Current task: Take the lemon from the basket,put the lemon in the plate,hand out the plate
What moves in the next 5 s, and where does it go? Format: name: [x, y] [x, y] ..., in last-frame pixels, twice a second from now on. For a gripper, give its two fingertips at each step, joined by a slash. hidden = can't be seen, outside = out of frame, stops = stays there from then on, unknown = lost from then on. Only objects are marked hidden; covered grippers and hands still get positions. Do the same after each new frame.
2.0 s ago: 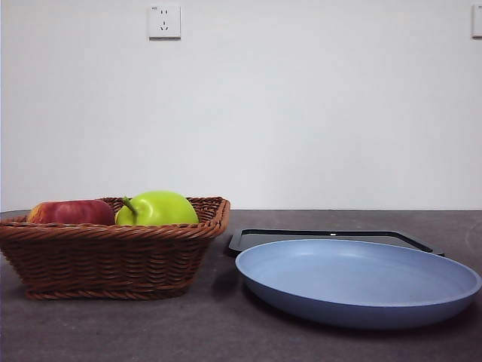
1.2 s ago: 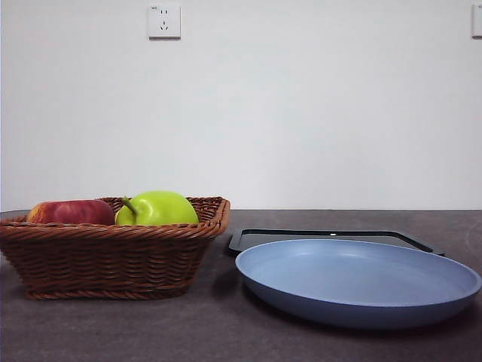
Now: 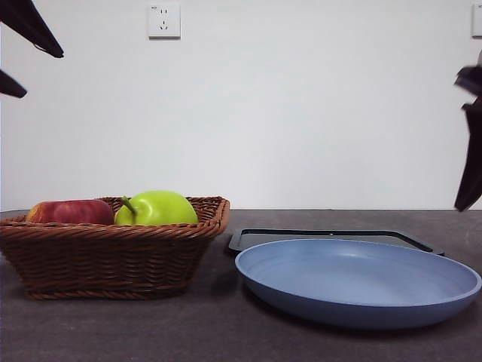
blue plate: [359, 284] [359, 283] [370, 257] [380, 173] [383, 169] [383, 169] [380, 198] [378, 207] [376, 205] [376, 204] [342, 188]
yellow lemon: hidden hidden hidden hidden hidden [157, 105] [258, 50] [346, 140] [366, 173] [366, 172] [334, 165]
left gripper: [63, 55]/[26, 94] [72, 50]/[29, 98] [87, 58]/[41, 102] [142, 109]/[86, 135] [156, 188]/[90, 199] [172, 150]/[118, 155] [289, 41]/[236, 67] [384, 137]/[317, 145] [409, 169]/[333, 174] [378, 38]/[308, 74] outside
right gripper: [458, 210]/[480, 220] [438, 276]/[470, 286] [458, 253]/[465, 261] [477, 173]/[480, 179] outside outside [478, 204]/[480, 211] [479, 205]/[480, 212] [475, 200]/[480, 207] [476, 197]/[480, 204] [418, 181]/[424, 186]

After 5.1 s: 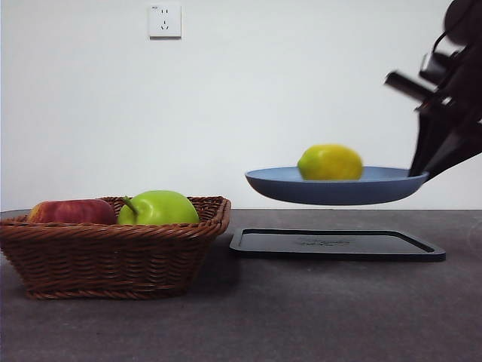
blue plate: [337, 186] [325, 229] [332, 234] stops
yellow lemon: [330, 164] [319, 214] [327, 219] stops
right gripper: [410, 179]/[416, 183] [384, 224]/[395, 230] [391, 187]/[414, 198] [402, 125]/[426, 135] outside outside outside outside outside outside outside

